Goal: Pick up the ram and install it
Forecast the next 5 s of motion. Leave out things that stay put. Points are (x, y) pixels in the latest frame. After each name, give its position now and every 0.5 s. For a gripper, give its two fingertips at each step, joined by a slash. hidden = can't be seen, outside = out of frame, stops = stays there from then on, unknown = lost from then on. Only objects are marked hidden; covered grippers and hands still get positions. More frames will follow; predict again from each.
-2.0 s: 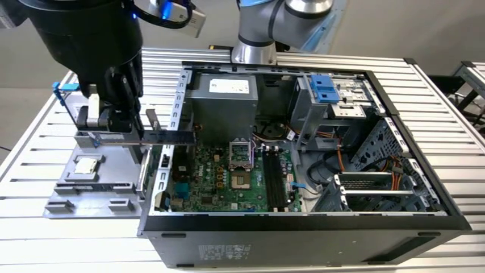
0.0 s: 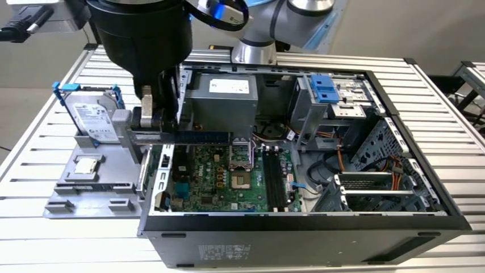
dark blue RAM stick: (181, 138) (195, 138) (206, 138) (216, 138) (227, 138) (238, 138) (249, 138) (261, 138) (273, 138) (285, 138) (298, 138)
gripper: (174, 135)/(174, 135) (184, 136)/(184, 136) (195, 136)/(195, 136) (206, 136)/(206, 136) (217, 136)/(217, 136) (228, 136)/(228, 136) (239, 136)/(239, 136) (251, 136)/(251, 136) (263, 136)/(263, 136) (275, 136)/(275, 136) (287, 137)/(287, 137)

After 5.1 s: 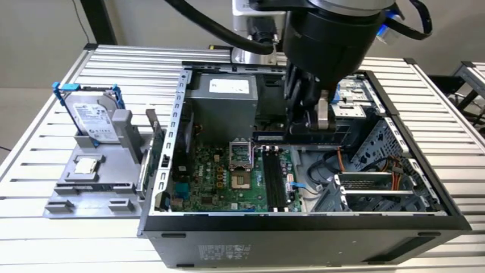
dark blue RAM stick: (301, 138) (313, 138) (324, 138) (336, 138) (336, 138) (336, 138) (335, 135) (334, 132) (333, 131) (330, 128) (326, 124)
gripper: (289, 137)/(289, 137) (301, 137)/(301, 137) (313, 137)/(313, 137) (324, 137)/(324, 137) (325, 137)/(325, 137) (325, 137)/(325, 137) (324, 134)/(324, 134) (323, 131)/(323, 131) (322, 129)/(322, 129) (320, 127)/(320, 127) (316, 124)/(316, 124)

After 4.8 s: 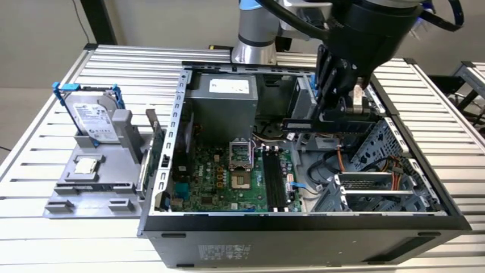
dark blue RAM stick: (328, 126) (324, 122) (321, 119) (319, 115) (319, 115) (318, 113) (317, 110) (316, 107) stops
gripper: (317, 125)/(317, 125) (314, 122)/(314, 122) (312, 117)/(312, 117) (310, 114)/(310, 114) (310, 114)/(310, 114) (309, 112)/(309, 112) (308, 110)/(308, 110) (307, 105)/(307, 105) stops

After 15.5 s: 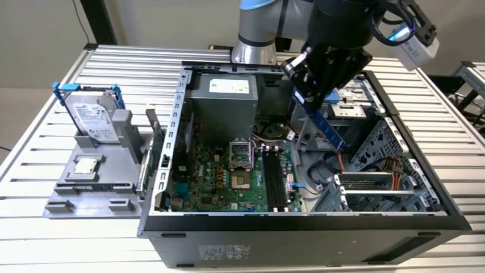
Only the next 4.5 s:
dark blue RAM stick: (318, 117) (317, 118) (315, 119) (314, 119) (312, 120) (311, 121) (310, 121) (309, 122) stops
gripper: (311, 109)/(311, 109) (310, 110)/(310, 110) (310, 111)/(310, 111) (310, 113)/(310, 113) (309, 113)/(309, 113) (309, 114)/(309, 114) (308, 114)/(308, 114) (308, 116)/(308, 116) (307, 117)/(307, 117) (306, 119)/(306, 119)

